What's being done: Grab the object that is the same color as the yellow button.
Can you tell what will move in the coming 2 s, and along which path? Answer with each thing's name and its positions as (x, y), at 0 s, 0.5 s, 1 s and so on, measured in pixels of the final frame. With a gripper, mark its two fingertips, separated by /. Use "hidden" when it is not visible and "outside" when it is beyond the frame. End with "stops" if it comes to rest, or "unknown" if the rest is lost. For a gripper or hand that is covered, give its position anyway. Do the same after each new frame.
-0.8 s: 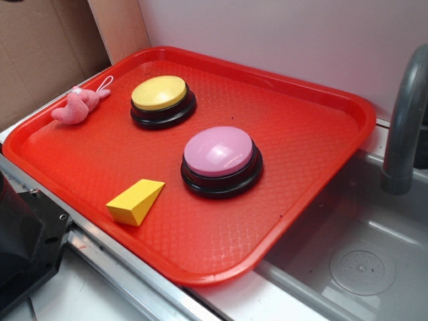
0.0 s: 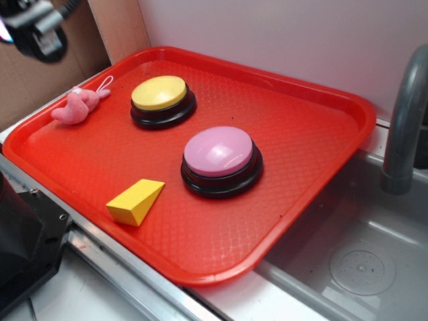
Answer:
yellow wedge block: (136, 202) (136, 202) (136, 202) (129, 185) (122, 169)
robot's right gripper: (26, 48)/(59, 61) (71, 144)/(116, 152) (109, 199)/(153, 202) (136, 213)/(170, 218) (120, 194)/(155, 200)

